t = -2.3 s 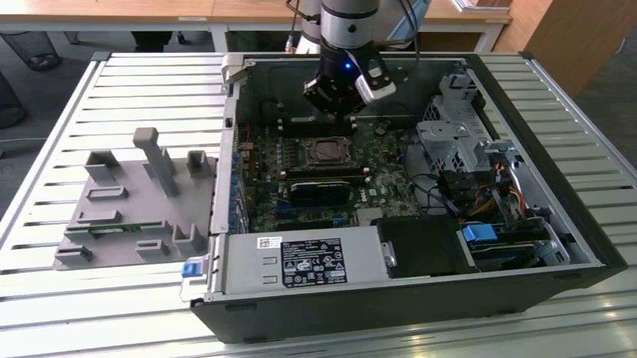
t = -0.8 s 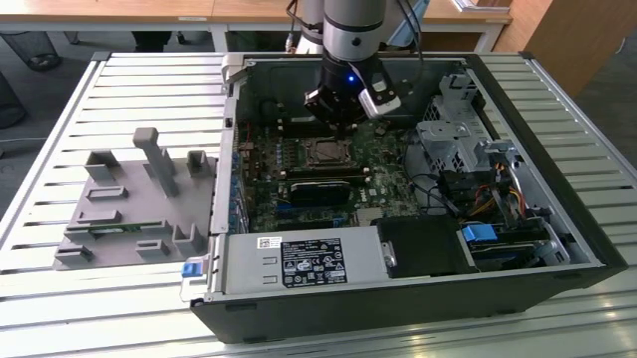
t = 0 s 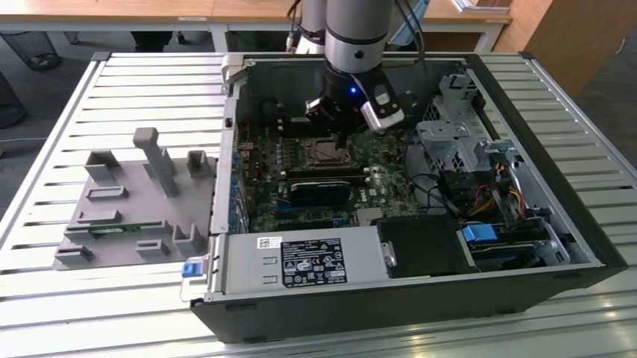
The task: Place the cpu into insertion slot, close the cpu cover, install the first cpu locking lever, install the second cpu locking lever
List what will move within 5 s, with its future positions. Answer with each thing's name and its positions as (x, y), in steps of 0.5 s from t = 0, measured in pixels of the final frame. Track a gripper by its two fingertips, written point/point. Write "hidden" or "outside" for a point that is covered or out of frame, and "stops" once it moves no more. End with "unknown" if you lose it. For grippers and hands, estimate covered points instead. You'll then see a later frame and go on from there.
gripper: (340, 148)/(340, 148) (340, 152)/(340, 152) (341, 154)/(340, 154) (337, 157)/(337, 157) (330, 159)/(329, 159) (324, 159)/(324, 159) (321, 161)/(321, 161) (319, 163)/(319, 163) (318, 163)/(317, 163) (314, 163)/(314, 163) (312, 164)/(312, 164)

